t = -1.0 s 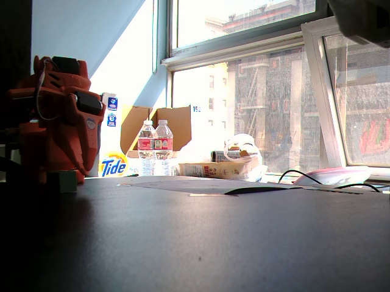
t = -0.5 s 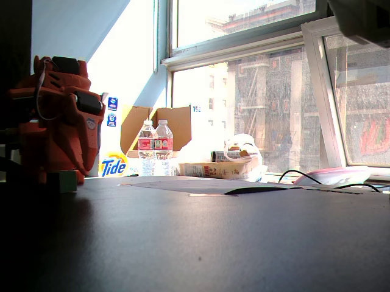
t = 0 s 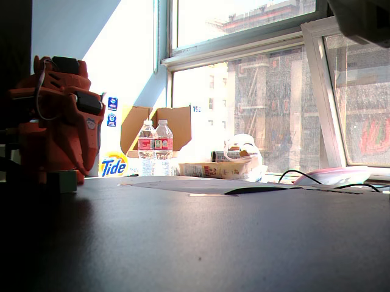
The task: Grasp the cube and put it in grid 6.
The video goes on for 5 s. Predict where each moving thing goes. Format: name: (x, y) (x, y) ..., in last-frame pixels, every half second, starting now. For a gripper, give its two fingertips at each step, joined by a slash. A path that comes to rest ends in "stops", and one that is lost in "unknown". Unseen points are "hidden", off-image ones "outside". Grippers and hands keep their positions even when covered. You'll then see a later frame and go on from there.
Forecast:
dark green cube: (62, 182) (62, 182) (62, 182) (62, 182) (62, 182) (62, 182) (62, 182) (69, 172) (130, 135) (159, 146) (179, 168)
orange robot gripper: (86, 175)/(89, 170) (86, 175)/(89, 170) (89, 159)/(92, 154) (80, 141)/(89, 134) (39, 134)/(71, 118) (45, 175)/(83, 166) (43, 182)/(81, 182) (53, 177)/(82, 177) (120, 142)/(143, 140) (149, 152)/(171, 150) (168, 174)/(191, 170)

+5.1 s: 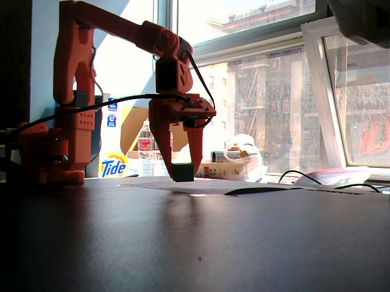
dark green cube: (183, 172) (187, 179) stops
orange robot gripper: (172, 178)/(195, 175) (175, 172)/(211, 166) (171, 132)/(214, 118) (92, 143)/(102, 136) (70, 174)/(72, 170) (73, 184)/(76, 179) (78, 185)/(80, 180) (81, 178)/(83, 173) stops

